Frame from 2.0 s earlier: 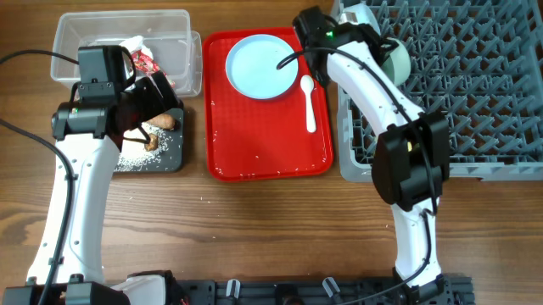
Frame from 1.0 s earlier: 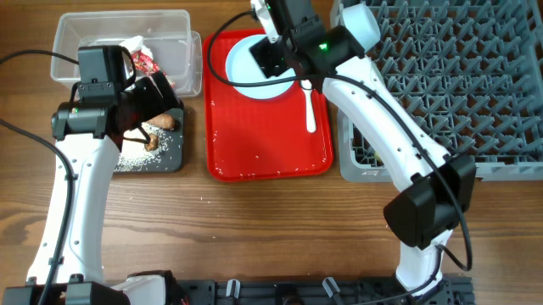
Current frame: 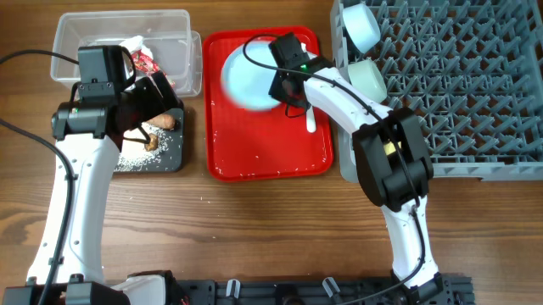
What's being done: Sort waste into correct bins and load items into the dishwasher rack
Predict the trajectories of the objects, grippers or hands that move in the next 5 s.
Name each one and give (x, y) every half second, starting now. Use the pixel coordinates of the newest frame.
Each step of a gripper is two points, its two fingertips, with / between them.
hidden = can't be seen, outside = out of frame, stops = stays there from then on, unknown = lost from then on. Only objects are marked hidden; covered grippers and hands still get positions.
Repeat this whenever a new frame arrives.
light blue plate: (256, 75) (260, 74) (359, 21) (444, 13) (431, 18) (421, 34) (416, 51) stops
white plastic spoon: (309, 103) (309, 103) (309, 103) (309, 103) (309, 103) (309, 103) (309, 103) (309, 103) (309, 103) (305, 99) (299, 95)
robot's right gripper: (287, 94)/(288, 95) (299, 69)/(299, 69) outside outside outside outside (385, 15)/outside (267, 77)/(292, 75) (298, 81)/(316, 84) (306, 82)/(315, 84) (303, 77)/(305, 77)

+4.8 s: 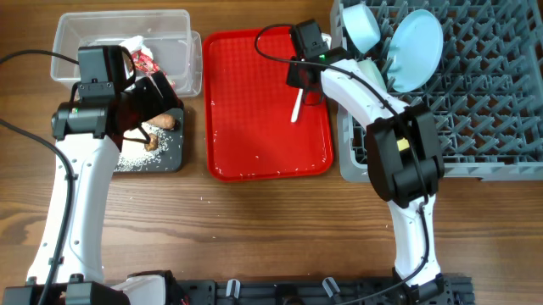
white plastic spoon: (300, 95) (298, 95) (297, 99) (406, 74) (407, 109) (405, 126) stops
robot's left gripper: (130, 111)/(170, 91) (130, 111)/(170, 91) (130, 111)/(170, 91) (130, 111)/(170, 91) (130, 111)/(170, 91) (130, 111)/(170, 91) (130, 111)/(170, 91) (130, 111)/(170, 91) (130, 111)/(170, 91) (129, 111)/(169, 91) (134, 111)/(179, 110)
robot's right gripper: (304, 77)/(307, 77) (302, 81)/(305, 82) (302, 86)/(303, 86) (431, 57)/(432, 58) (447, 101)/(450, 105) (424, 72)/(456, 104) (416, 123)/(466, 134) (394, 140)/(446, 135) (381, 157)/(426, 152) stops

